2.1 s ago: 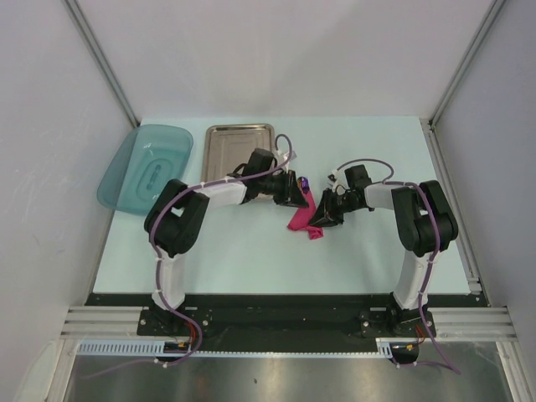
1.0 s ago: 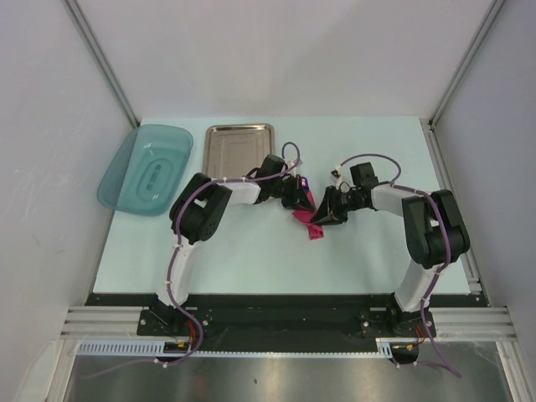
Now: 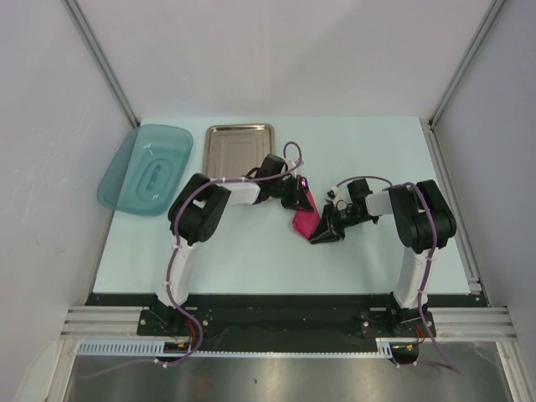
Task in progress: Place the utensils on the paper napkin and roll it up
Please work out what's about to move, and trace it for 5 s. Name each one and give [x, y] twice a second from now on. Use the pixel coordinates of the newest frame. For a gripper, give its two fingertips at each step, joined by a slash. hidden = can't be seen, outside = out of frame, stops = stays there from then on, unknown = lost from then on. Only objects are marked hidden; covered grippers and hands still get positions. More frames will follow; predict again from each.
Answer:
robot's left gripper: [313, 210]/[313, 210] [313, 210]/[313, 210] [313, 211]/[313, 211] [309, 218]/[309, 218] [306, 221]/[306, 221] [306, 221]/[306, 221] [306, 221]/[306, 221] [300, 212]/[303, 212] [298, 192]/[305, 192] [301, 201]/[307, 201] [306, 200]/[307, 200]
robot's right gripper: [310, 239]/[312, 241] [312, 216]/[314, 218] [310, 231]/[312, 232] [310, 230]/[312, 232] [310, 218]/[314, 221] [315, 189]/[320, 191] [310, 220]/[312, 221] [309, 228]/[311, 229] stops

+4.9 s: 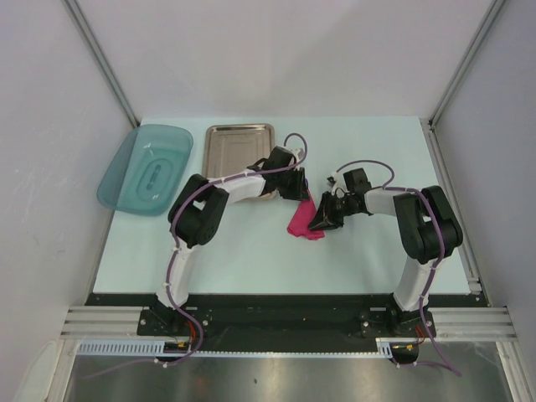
pink paper napkin: [307, 219] [307, 219] [306, 219] [303, 218] [301, 216] [300, 211] [300, 202] [298, 198] [296, 199] [294, 194] [288, 200]
iridescent metal utensils: [310, 207] [310, 207] [309, 207] [309, 206] [310, 204] [311, 197] [312, 184] [311, 180] [309, 182] [308, 178] [300, 183]
robot's left gripper: [304, 200]/[309, 200] [307, 199]/[307, 199] [305, 199]/[305, 199] [307, 196]/[307, 196] [310, 197]/[310, 197] [312, 187]/[312, 187] [313, 168]/[313, 168] [312, 171]/[312, 171] [304, 168]/[307, 171] [263, 179]/[272, 196] [270, 197]/[271, 198]
robot's right gripper: [308, 228]/[311, 229] [308, 227]/[311, 229] [315, 216]/[320, 220] [315, 209]/[328, 218] [324, 202]/[334, 206] [340, 182]/[355, 174] [323, 183]/[331, 169] [303, 186]/[305, 178] [299, 182]/[299, 182] [297, 175]/[297, 175] [289, 180]/[289, 180]

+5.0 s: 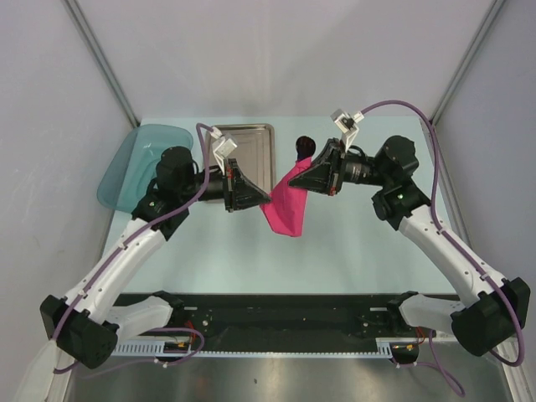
pink paper napkin: [287, 200] [291, 199] [291, 180] [288, 178] [293, 175] [293, 176] [292, 178] [290, 182] [286, 178] stops
iridescent metal utensils: [300, 183] [296, 185] [306, 164] [301, 163] [298, 161] [297, 163] [297, 166] [295, 168] [291, 164] stops
robot's left gripper: [271, 198]/[271, 198] [287, 195]/[287, 195] [242, 173]/[251, 177] [256, 165]/[273, 181] [279, 176]/[292, 189] [294, 188]/[296, 193] [297, 193]/[296, 196] [296, 200]/[296, 200] [291, 191]/[291, 191] stops
robot's right gripper: [289, 180]/[289, 180] [285, 183]/[285, 183] [296, 161]/[296, 161] [294, 158]/[294, 158] [290, 156]/[290, 156] [286, 155]/[286, 155] [284, 161]/[284, 161] [283, 168]/[284, 164] [284, 179]/[291, 162] [281, 180]/[283, 173] [282, 177]/[282, 177]

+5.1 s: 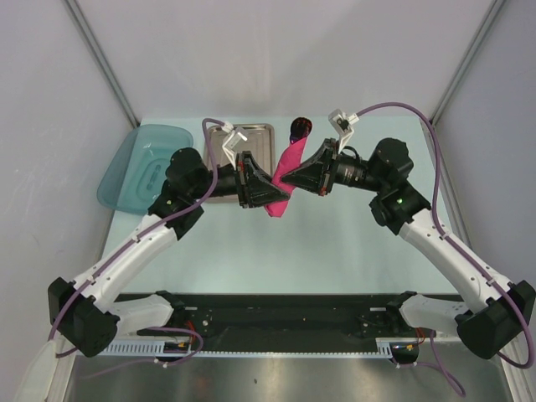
iridescent metal utensils: [290, 166] [293, 160] [296, 154] [294, 157] [292, 159] [291, 159] [292, 155] [286, 159] [282, 164] stops
robot's left gripper: [289, 191]/[289, 194] [274, 203]/[275, 208] [260, 196]/[261, 199] [261, 189]/[261, 191] [266, 191]/[266, 192] [265, 201]/[265, 201] [247, 180]/[249, 184] [267, 172]/[270, 186] [283, 198]/[283, 198] [278, 189]/[278, 196] [278, 185]/[279, 196]
robot's right gripper: [282, 176]/[282, 176] [286, 169]/[286, 169] [287, 166]/[287, 166] [284, 170]/[284, 170] [283, 171]/[283, 171] [283, 169]/[283, 169] [283, 165]/[283, 165] [277, 169]/[277, 169] [275, 175]/[275, 175] stops

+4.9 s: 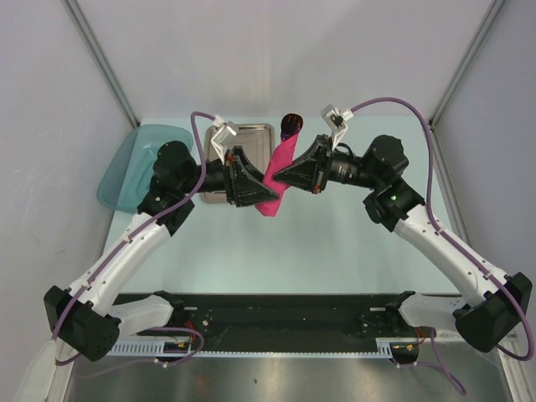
pink paper napkin: [276, 176] [276, 175] [275, 176] [272, 175] [228, 151] [203, 159] [177, 168] [165, 177] [166, 183] [161, 184] [160, 184]
iridescent metal utensils: [281, 163] [280, 162] [279, 163] [276, 163] [231, 138] [206, 149] [181, 159] [169, 170] [169, 177] [165, 177] [164, 178]
robot's left gripper: [278, 187]/[279, 194] [259, 173]/[262, 183] [280, 185]/[280, 192] [278, 188]/[278, 188] [229, 158]/[229, 158] [169, 159]/[169, 159] [164, 176]/[164, 176] [167, 186]/[167, 186] [168, 192]/[170, 192] [159, 190]/[167, 189] [132, 165]/[155, 167]
robot's right gripper: [273, 175]/[273, 175] [273, 174]/[273, 174] [271, 174]/[271, 174] [271, 177]/[272, 171] [279, 172]/[288, 157] [283, 174]/[292, 160] [286, 177]/[295, 164] [286, 178]/[294, 167] [285, 179]/[293, 168] [284, 177]/[292, 167] [285, 174]/[293, 162]

